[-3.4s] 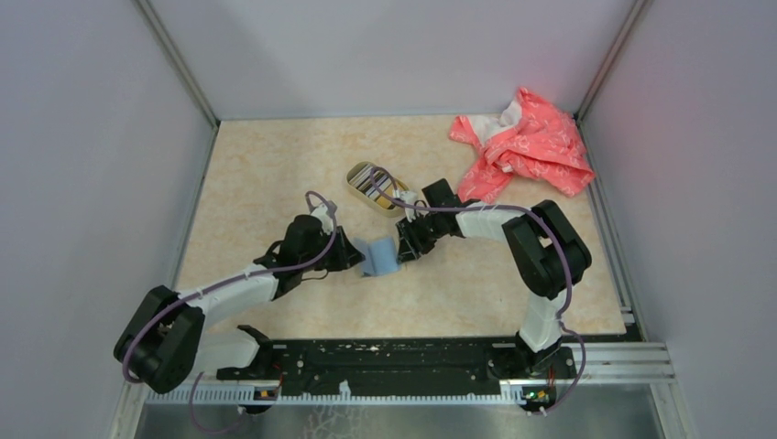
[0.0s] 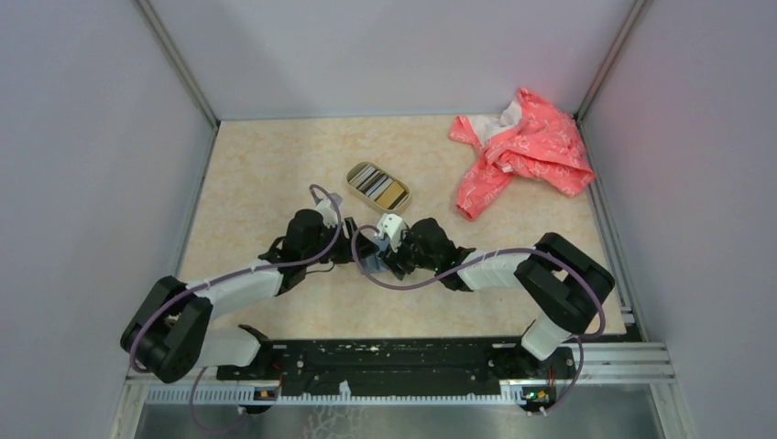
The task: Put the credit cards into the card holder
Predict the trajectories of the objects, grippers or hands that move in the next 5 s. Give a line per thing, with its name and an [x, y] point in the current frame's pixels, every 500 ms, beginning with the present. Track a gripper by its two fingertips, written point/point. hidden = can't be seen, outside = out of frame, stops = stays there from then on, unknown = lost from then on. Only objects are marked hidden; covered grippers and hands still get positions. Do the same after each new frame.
beige oval tray of cards: [378, 188] [378, 188] [378, 188] [378, 188] [378, 188] [378, 188] [385, 193] [409, 211] [432, 220] [443, 222] [452, 223]
black credit card: [361, 175] [361, 175] [361, 175] [361, 175] [361, 175] [361, 175] [365, 179] [389, 202] [407, 213] [416, 216] [424, 218]
robot's left gripper: [365, 248]/[378, 247] [361, 247]/[364, 247] [363, 263]/[364, 263] [354, 237]/[369, 239] [337, 183]/[360, 182] [344, 167]/[355, 164] [355, 175]/[359, 174] [378, 201]/[383, 201] [397, 216]/[402, 215] [408, 216]/[413, 216] [415, 217]/[420, 217]
robot's right gripper: [382, 262]/[392, 244] [389, 252]/[399, 238] [385, 261]/[389, 249] [394, 251]/[399, 239] [405, 219]/[411, 209] [405, 221]/[411, 211] [407, 224]/[413, 215] [414, 217]/[425, 210] [427, 213]/[443, 208] [441, 220]/[463, 217] [441, 218]/[469, 216]

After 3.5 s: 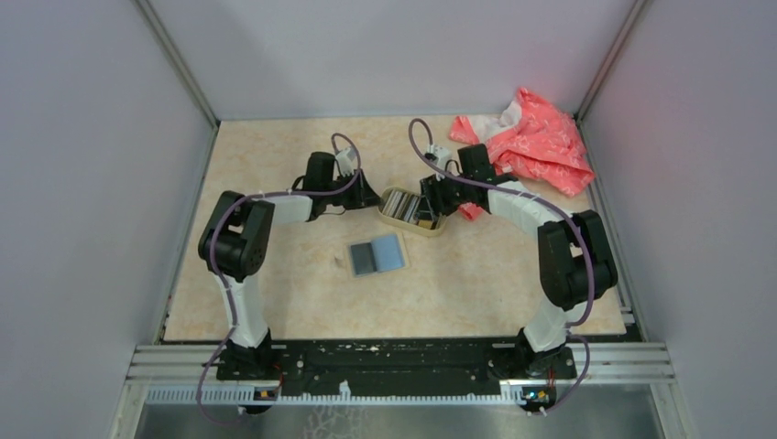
beige oval tray of cards: [410, 212] [433, 220] [444, 222] [452, 223] stops
black credit card: [390, 203] [407, 214] [417, 216] [424, 218] stops
robot's left gripper: [379, 202]/[384, 202] [398, 216]/[403, 216] [408, 216]/[413, 216] [415, 217]/[421, 218] stops
robot's right gripper: [415, 216]/[426, 210] [427, 213]/[444, 209] [441, 220]/[464, 217] [441, 218]/[469, 217] [449, 220]/[477, 220] [447, 220]/[468, 221] [459, 221]/[467, 223] [456, 222]/[475, 224] [455, 218]/[466, 218] [455, 220]/[472, 219] [457, 223]/[475, 222]

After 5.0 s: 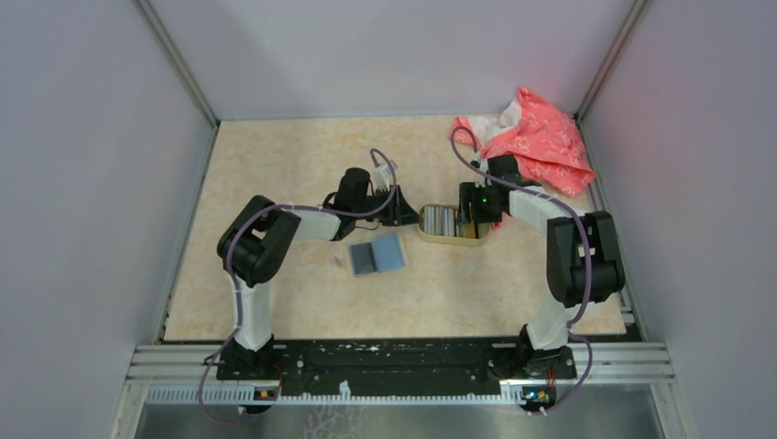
robot's left gripper: [418, 219]/[423, 220] [417, 219]/[422, 219] [424, 207]/[430, 207] [421, 212]/[432, 213] [423, 216]/[434, 216] [426, 219]/[439, 219] [427, 220]/[438, 219] [428, 222]/[440, 218] [431, 224]/[442, 220] [428, 227]/[438, 224] [426, 226]/[434, 223]

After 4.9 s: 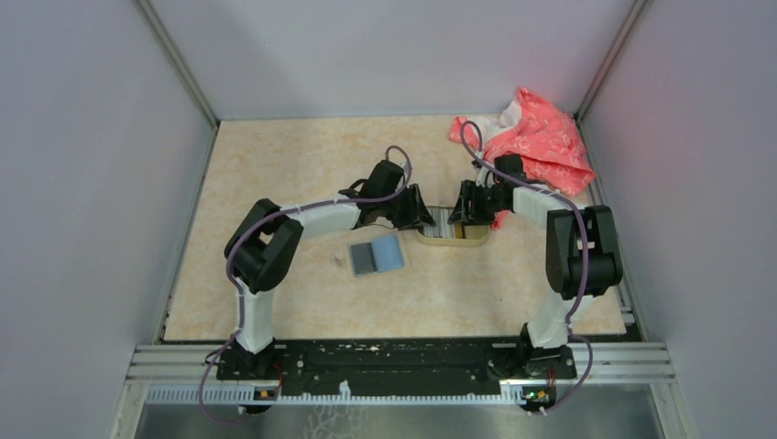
black credit card: [424, 221] [423, 221] [422, 221] [420, 221] [419, 220] [419, 220] [418, 220] [417, 217] [415, 215] [412, 221] [406, 242]
robot's left gripper: [427, 227]/[436, 224] [425, 225]/[430, 223] [423, 225]/[423, 225] [422, 224]/[422, 224] [421, 224]/[422, 224] [420, 225]/[420, 225] [418, 225]/[418, 225] [414, 224]/[414, 224] [409, 220]/[409, 220] [406, 227]/[406, 227] [396, 250]/[396, 250]
robot's right gripper: [449, 222]/[461, 224] [449, 222]/[461, 224] [448, 222]/[460, 224] [448, 223]/[461, 225] [448, 223]/[461, 225] [448, 223]/[461, 225] [447, 223]/[461, 226] [450, 213]/[466, 213] [445, 216]/[454, 205] [441, 258]/[443, 225] [426, 249]/[427, 228]

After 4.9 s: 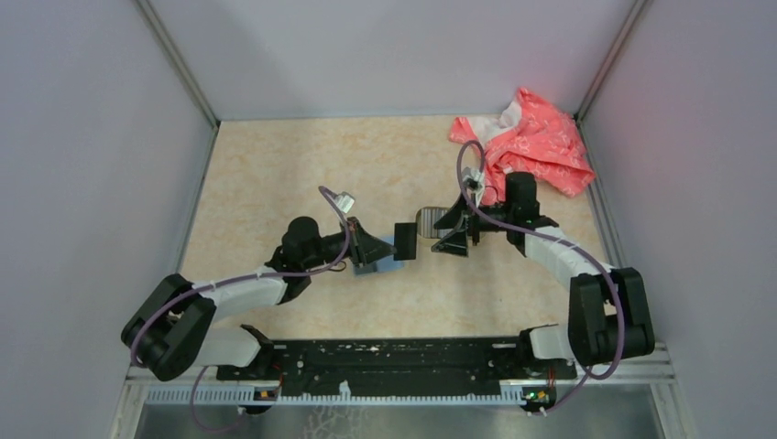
black credit card: [406, 240] [408, 250] [409, 256] [409, 262] [409, 266] [407, 270] [405, 273] [401, 264] [388, 240] stops
robot's left gripper: [396, 248]/[396, 248] [397, 258]/[397, 258] [399, 262]/[400, 270] [403, 270]/[403, 276] [406, 274]/[406, 274] [405, 274]/[405, 274] [403, 279]/[403, 279] [377, 261]/[387, 271] [342, 268]/[357, 266] [344, 268]/[357, 265] [352, 257]/[360, 255]
robot's right gripper: [430, 247]/[433, 226] [415, 250]/[414, 235] [412, 245]/[412, 245] [411, 250]/[411, 250] [412, 253]/[409, 242] [413, 273]/[411, 262] [413, 271]/[412, 266] [409, 262]/[409, 261] [394, 235]/[394, 235] stops

